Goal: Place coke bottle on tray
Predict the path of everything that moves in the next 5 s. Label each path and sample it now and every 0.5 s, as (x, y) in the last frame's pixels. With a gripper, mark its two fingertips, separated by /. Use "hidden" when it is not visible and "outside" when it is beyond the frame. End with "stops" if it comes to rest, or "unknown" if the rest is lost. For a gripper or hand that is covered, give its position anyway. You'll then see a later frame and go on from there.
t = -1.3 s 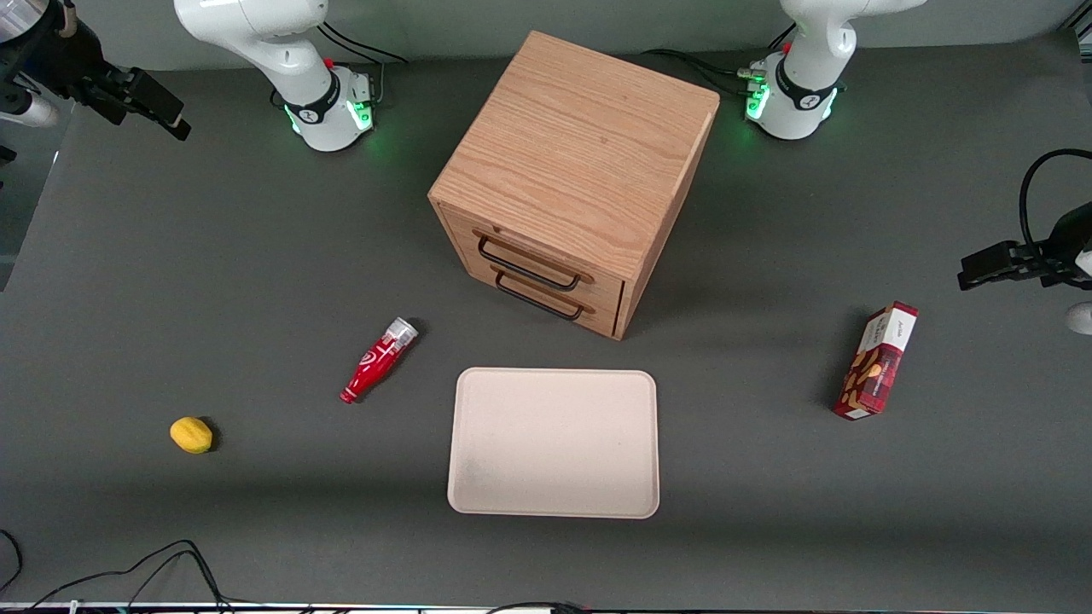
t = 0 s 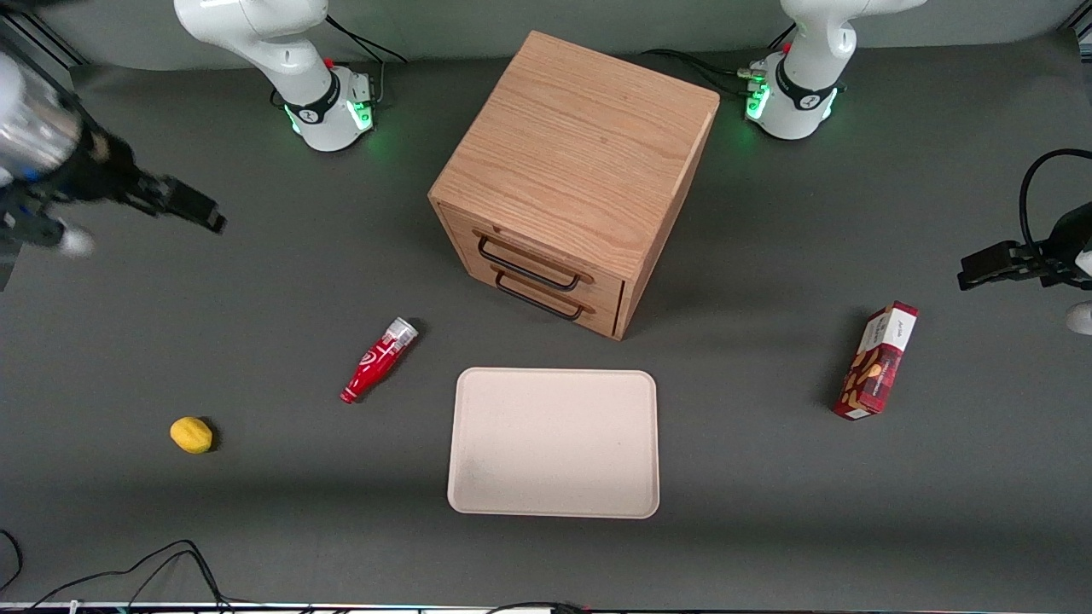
red coke bottle: (379, 358) (379, 358) (379, 358) (379, 358) (381, 361) (373, 362) (341, 369) (391, 410) (454, 437) (472, 443) (483, 446)
gripper: (163, 211)/(220, 225) (297, 317)/(341, 343) (346, 346)/(380, 376) (367, 350)/(397, 379) (382, 351)/(401, 370) (381, 354)/(398, 368) (342, 362)/(358, 368) (400, 406)/(418, 409) (469, 438)/(484, 440) (476, 440)/(491, 442) (464, 438)/(505, 445)

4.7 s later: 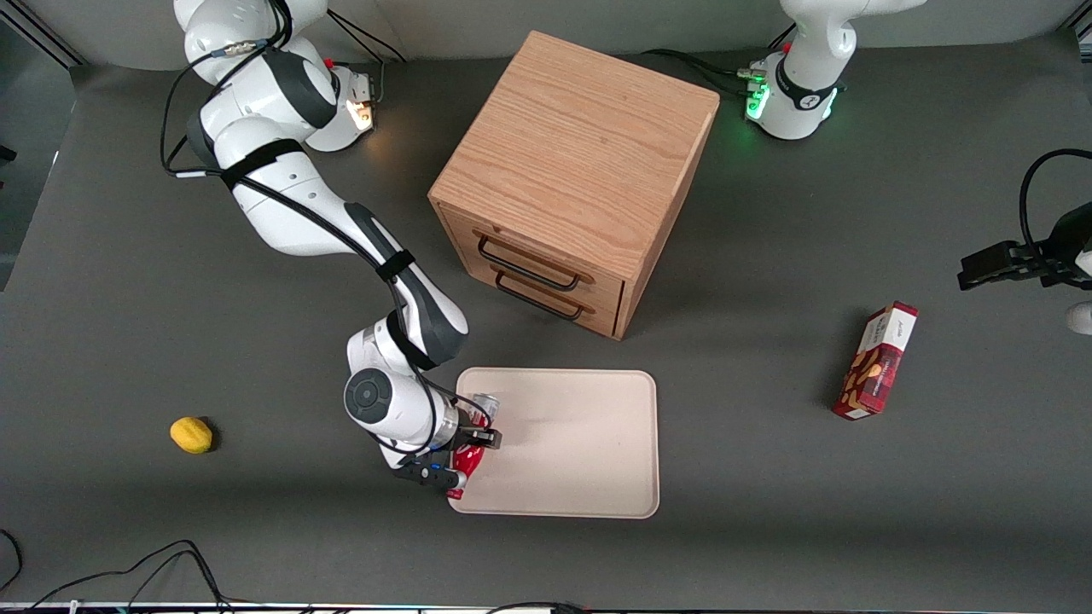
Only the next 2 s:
red coke bottle: (473, 443) (487, 447) (492, 449) (497, 449) (502, 450)
gripper: (472, 440)/(496, 444) (463, 438)/(505, 445) (455, 455)/(500, 460) (337, 391)/(395, 396) (128, 215)/(195, 233)

